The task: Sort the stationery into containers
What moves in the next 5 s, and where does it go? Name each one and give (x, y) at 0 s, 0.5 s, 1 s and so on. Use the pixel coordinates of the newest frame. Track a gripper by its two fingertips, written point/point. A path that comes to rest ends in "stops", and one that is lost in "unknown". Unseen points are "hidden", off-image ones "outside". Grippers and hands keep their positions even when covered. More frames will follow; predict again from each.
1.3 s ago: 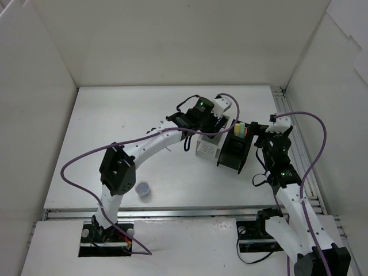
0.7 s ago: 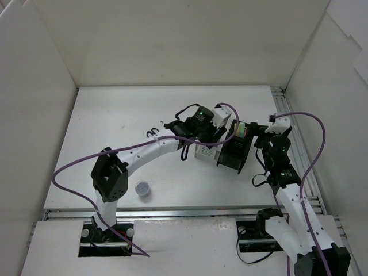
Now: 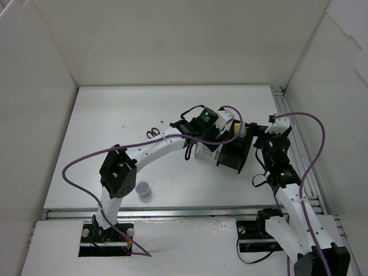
clear tub of paper clips: (143, 189) (143, 189) (143, 189) (143, 189) (144, 186) (156, 170) (182, 155) (207, 139) (212, 137) stops
robot's left gripper: (207, 133)/(218, 145) (206, 129)/(220, 143) (138, 155)/(160, 156) (133, 188)/(153, 186) (140, 190)/(150, 190) (154, 159)/(165, 160) (203, 124)/(212, 129) (207, 131)/(217, 138) (195, 130)/(212, 140) (130, 130)/(149, 126) (139, 137)/(152, 134)
robot's right gripper: (248, 128)/(269, 130) (244, 129)/(265, 130) (235, 128)/(256, 126) (248, 128)/(269, 131) (249, 129)/(270, 133) (248, 129)/(269, 133) (249, 130)/(271, 134) (252, 132)/(274, 136) (253, 132)/(275, 136) (254, 133)/(276, 137) (262, 131)/(285, 137)

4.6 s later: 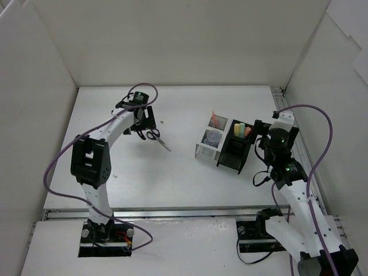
black-handled scissors: (158, 139) (158, 139) (158, 139) (163, 135) (175, 128) (186, 128) (194, 127) (210, 120) (236, 129) (234, 145) (234, 145)
robot's left gripper: (133, 133)/(151, 129) (139, 137)/(151, 134) (144, 138)/(149, 136) (151, 134)/(151, 134) (168, 113)/(168, 113) (180, 116)/(180, 116) (184, 117)/(184, 117) (170, 109)/(189, 123) (135, 129)/(156, 131) (131, 140)/(151, 139) (121, 145)/(142, 142)
robot's right gripper: (256, 131)/(279, 136) (262, 131)/(285, 138) (263, 131)/(285, 138) (252, 131)/(275, 133) (209, 133)/(223, 123) (186, 130)/(196, 120) (182, 125)/(182, 125) (196, 119)/(197, 118) (231, 123)/(232, 122) (229, 136)/(241, 131) (254, 130)/(275, 138)

